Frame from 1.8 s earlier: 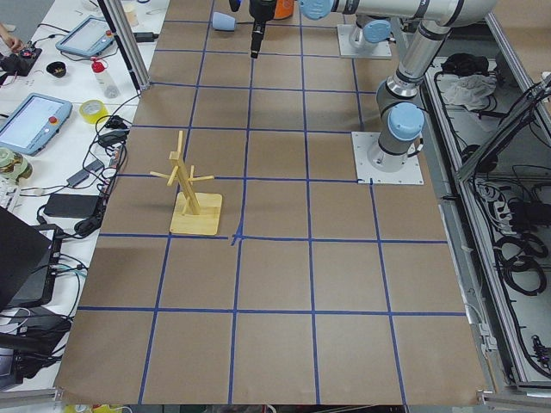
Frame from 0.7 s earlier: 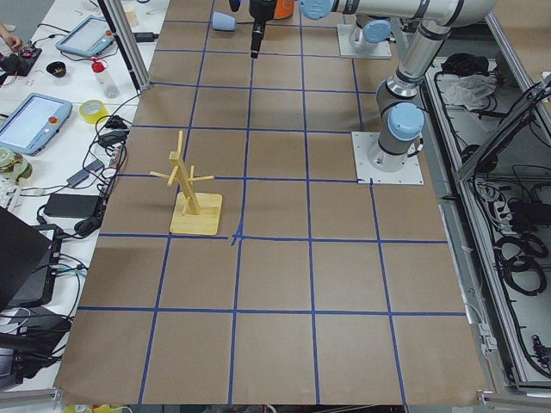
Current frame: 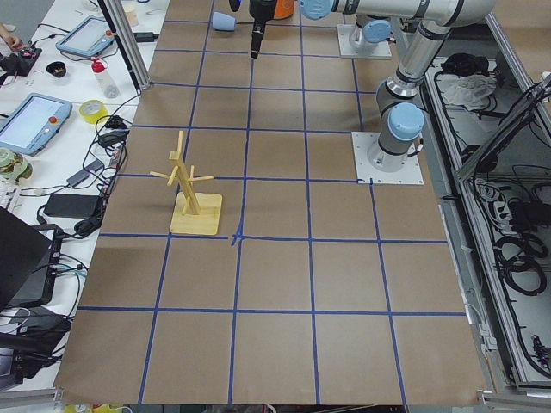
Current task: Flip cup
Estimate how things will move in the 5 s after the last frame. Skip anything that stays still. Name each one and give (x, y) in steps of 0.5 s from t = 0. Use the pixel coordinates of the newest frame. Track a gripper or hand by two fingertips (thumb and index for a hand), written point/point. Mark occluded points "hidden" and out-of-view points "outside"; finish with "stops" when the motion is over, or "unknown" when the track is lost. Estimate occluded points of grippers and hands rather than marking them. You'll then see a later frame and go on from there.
light blue cup: (224, 22) (224, 22) (224, 22) (224, 22) (223, 21) (221, 17) (219, 14) (218, 39) (217, 65) (227, 84) (231, 94)
robot's right gripper: outside (256, 1)/outside (240, 11)/outside (231, 22)/(236, 10) (227, 29)/(233, 18) (226, 31)/(231, 21) (222, 26)/(225, 17) (224, 50)/(218, 40) (229, 72)/(214, 65) (239, 92)/(223, 87) (242, 97)/(226, 92)

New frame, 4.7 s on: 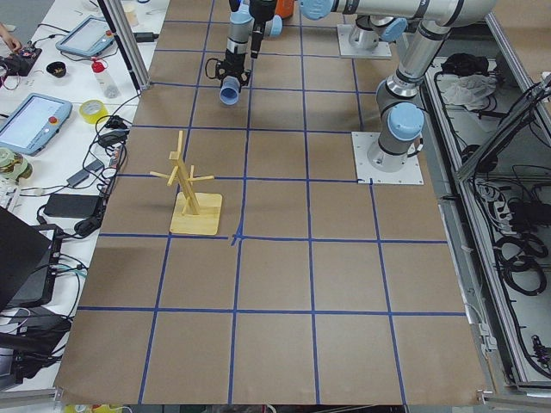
light blue cup: (230, 90) (232, 95) (234, 100) (235, 102) (235, 102) (235, 102) (235, 102) (235, 102) hidden hidden hidden
robot's left gripper: (254, 58)/(257, 40) (255, 59)/(257, 41) (257, 61)/(260, 43) (260, 63)/(262, 45) (247, 84)/(251, 65) (231, 98)/(234, 76) (228, 105)/(230, 83) (234, 107)/(234, 86) (235, 103)/(233, 83) (233, 93)/(233, 88) (226, 86)/(226, 84)
robot's right gripper: (240, 94)/(224, 90) (243, 97)/(227, 93) (245, 97)/(226, 92) (241, 81)/(222, 71) (245, 42)/(239, 29) (256, 11)/outside (262, 1)/outside (261, 0)/outside outside outside outside

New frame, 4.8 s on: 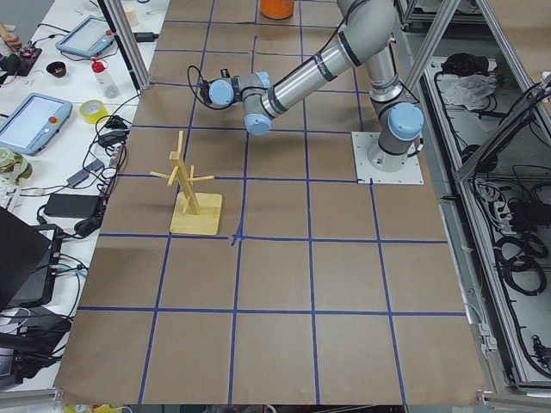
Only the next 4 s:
human hand: (20, 44)/(17, 49) (22, 40)/(21, 44) (24, 36)/(25, 39) (26, 32)/(29, 34) (30, 29)/(34, 29) (34, 26)/(39, 25) stops
robot's left gripper: (230, 85)/(230, 84) (221, 97)/(221, 96) (216, 117)/(216, 116) (213, 132)/(213, 131) (213, 134)/(213, 131) (213, 123)/(216, 110) (226, 72)/(230, 56) (249, 49)/(252, 33) (258, 49)/(261, 33)

